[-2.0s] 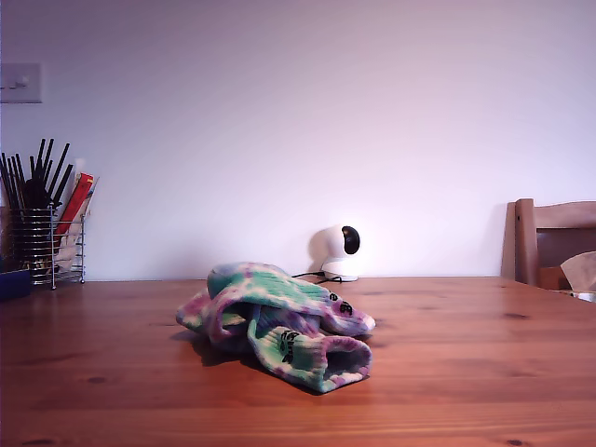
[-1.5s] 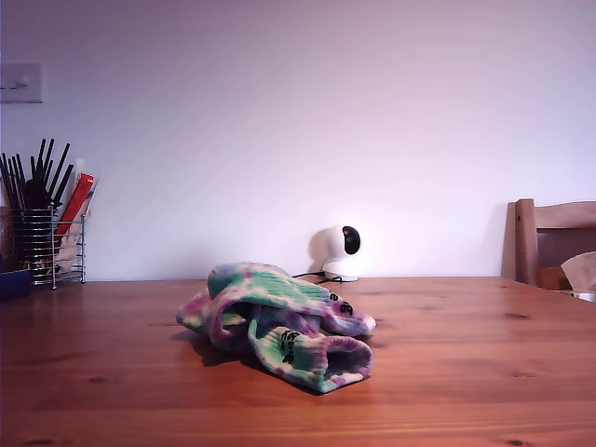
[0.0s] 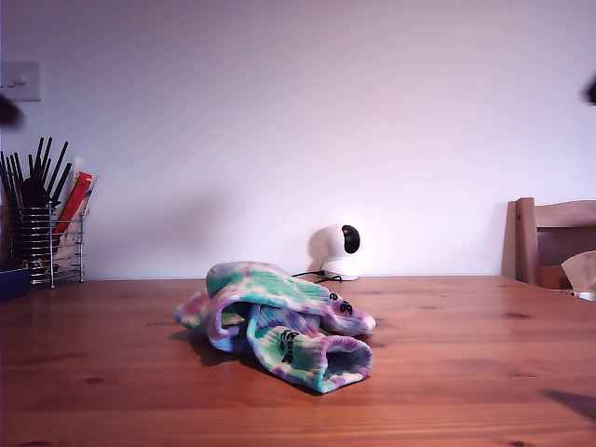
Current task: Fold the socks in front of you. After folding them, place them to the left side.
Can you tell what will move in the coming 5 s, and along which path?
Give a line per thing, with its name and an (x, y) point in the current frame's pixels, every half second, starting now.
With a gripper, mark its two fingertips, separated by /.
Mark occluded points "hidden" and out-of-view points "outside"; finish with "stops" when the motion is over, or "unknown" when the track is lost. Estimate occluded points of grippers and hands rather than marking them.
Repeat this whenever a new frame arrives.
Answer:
tie-dye sock: (275, 300) (275, 300) (275, 300) (275, 300) (288, 307) (288, 307) (290, 308) (306, 313) (344, 315) (352, 302) (355, 297)
tie-dye sock: (281, 338) (281, 338) (281, 338) (281, 338) (304, 343) (304, 343) (309, 342) (335, 337) (352, 332) (349, 324) (348, 321)
robot's left gripper: (7, 107)/(7, 107) (116, 203)/(116, 202) (180, 218)/(180, 218) (228, 262)/(234, 260) (249, 314)/(254, 314) (248, 313)/(253, 313) (249, 302)/(254, 303) (276, 318)/(281, 318) (297, 326)/(303, 327) (301, 289)/(307, 288) (322, 227)/(329, 224)
robot's right gripper: outside (456, 165)/(457, 165) (372, 212)/(386, 220) (349, 252)/(364, 262) (357, 296)/(373, 306) (357, 319)/(372, 329) (357, 322)/(360, 324) (352, 295)/(353, 295) (371, 276)/(372, 276) (377, 242)/(378, 243) (378, 243)/(379, 243)

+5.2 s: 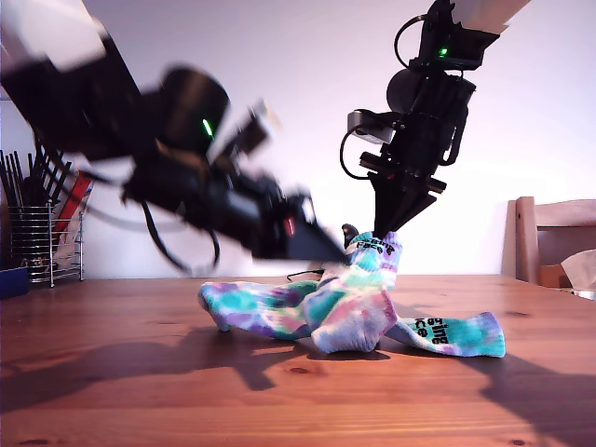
tie-dye sock: (355, 297) (362, 295) (369, 293) (373, 281) (358, 241) (326, 243) (308, 240) (304, 240) (304, 240) (300, 239) (292, 238)
tie-dye sock: (348, 321) (360, 322) (372, 322) (380, 319) (372, 306) (378, 305) (377, 305) (374, 306) stops
robot's left gripper: (343, 246)/(350, 244) (340, 321)/(348, 320) (343, 320)/(351, 319) (351, 313)/(360, 312) (334, 234)/(342, 231) (278, 193)/(286, 188) (228, 199)/(239, 192) (238, 164)/(246, 171) (254, 136)/(261, 147) (271, 118)/(277, 127) (264, 139)/(269, 147)
robot's right gripper: (378, 243)/(379, 243) (366, 238)/(367, 238) (412, 234)/(413, 234) (392, 227)/(393, 227) (387, 154)/(388, 154) (302, 147)/(303, 147) (274, 146)/(275, 147) (278, 148)/(280, 148) (282, 147)/(283, 148) (267, 144)/(269, 145) (251, 140)/(253, 141)

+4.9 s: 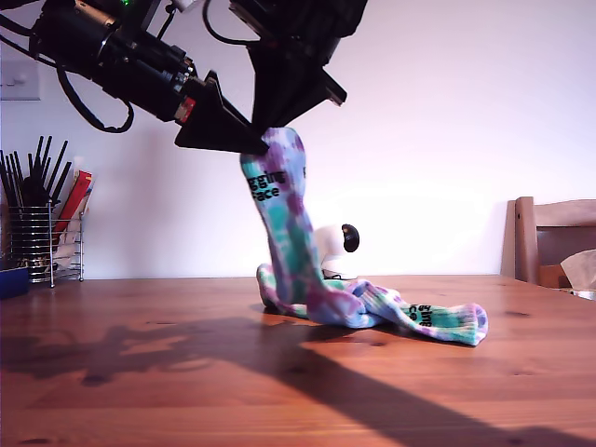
tie-dye sock: (294, 237) (285, 240) (281, 248) (239, 281) (214, 300) (200, 347) (200, 347) (200, 347) (200, 347) (206, 347) (220, 345)
tie-dye sock: (371, 307) (367, 309) (367, 309) (362, 309) (349, 313) (349, 313) (349, 313) (349, 313) (349, 313) (352, 314) (360, 313)
robot's left gripper: (265, 137)/(270, 145) (262, 152)/(263, 155) (255, 171)/(255, 171) (213, 221)/(213, 221) (171, 250)/(170, 253) (151, 247)/(154, 252) (202, 234)/(206, 231) (208, 325)/(208, 325) (215, 342)/(215, 342) (217, 339)/(217, 339) (240, 354)/(241, 354)
robot's right gripper: (255, 141)/(256, 142) (249, 140)/(250, 140) (251, 140)/(253, 141) (272, 142)/(277, 145) (320, 147)/(325, 150) (315, 144)/(319, 147) (305, 162)/(306, 162) (302, 249)/(314, 252) (312, 274)/(329, 275) (319, 318)/(322, 318) (352, 315)/(353, 315)

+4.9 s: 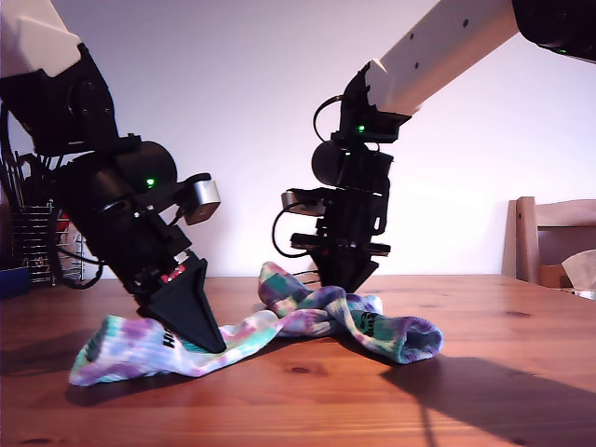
tie-dye sock: (213, 345) (245, 344) (233, 337) (216, 335) (198, 332) (191, 328) (187, 324) (183, 319) stops
tie-dye sock: (351, 314) (396, 307) (464, 301) (426, 299) (406, 300) stops
robot's left gripper: (230, 356)/(230, 356) (253, 358)/(253, 358) (224, 357)/(224, 357) (200, 353)/(200, 353) (170, 352)/(170, 352) (158, 348)/(158, 348) (153, 335)/(153, 335) stops
robot's right gripper: (340, 317)/(341, 317) (378, 287)/(379, 287) (429, 279)/(430, 279) (377, 277)/(384, 277) (380, 280)/(389, 279) (327, 250)/(334, 253) (308, 249)/(312, 251) (309, 284)/(315, 285) (326, 291)/(335, 291) (314, 293)/(321, 295) (311, 299)/(311, 299)

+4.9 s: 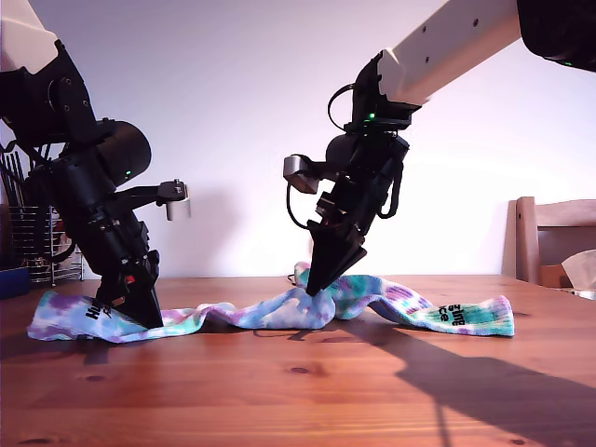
tie-dye sock: (183, 319) (175, 319) (156, 320) (138, 321) (135, 321) (140, 320) (143, 319) (148, 320) (152, 320) (155, 321) (157, 323)
robot's left gripper: (153, 333)/(153, 333) (154, 332)/(154, 333) (121, 330)/(121, 330) (135, 308)/(135, 308) (184, 301)/(184, 300) (210, 332)/(210, 332) (211, 335)/(211, 335) (217, 335)/(217, 335) (225, 336)/(226, 336) stops
robot's right gripper: (309, 297)/(310, 297) (294, 301)/(295, 302) (247, 306)/(248, 306) (233, 305)/(234, 305) (243, 304)/(244, 304) (259, 298)/(260, 299) (256, 258)/(260, 260) (255, 258)/(255, 258) (260, 291)/(261, 291) (252, 316)/(253, 316) (264, 357)/(265, 357)

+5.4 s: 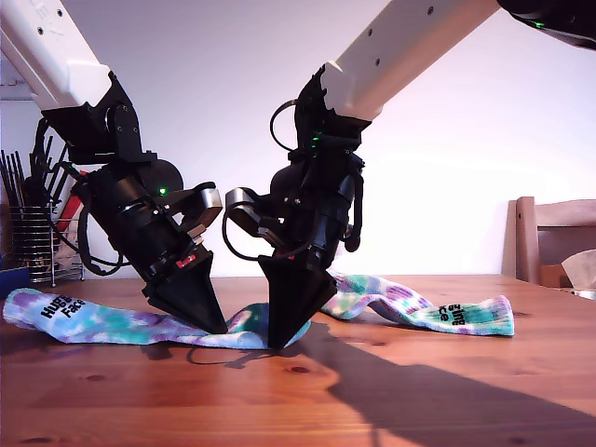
tie-dye sock: (157, 325) (189, 327) (221, 329) stops
robot's left gripper: (226, 338)/(226, 338) (233, 335)/(233, 335) (287, 332)/(287, 332) (260, 277)/(260, 277) (161, 299)/(161, 298) (119, 249)/(128, 246) (75, 260)/(115, 246) (75, 264)/(114, 252) (73, 297)/(113, 285) (78, 297)/(118, 285) (87, 298)/(124, 287)
robot's right gripper: (272, 352)/(273, 353) (271, 271)/(272, 272) (308, 271)/(309, 272) (308, 266)/(308, 266) (254, 257)/(254, 257) (219, 311)/(220, 311) (216, 310)/(216, 310) (216, 309)/(216, 310) (215, 309)/(216, 309) (254, 332)/(254, 333) (278, 340)/(279, 341)

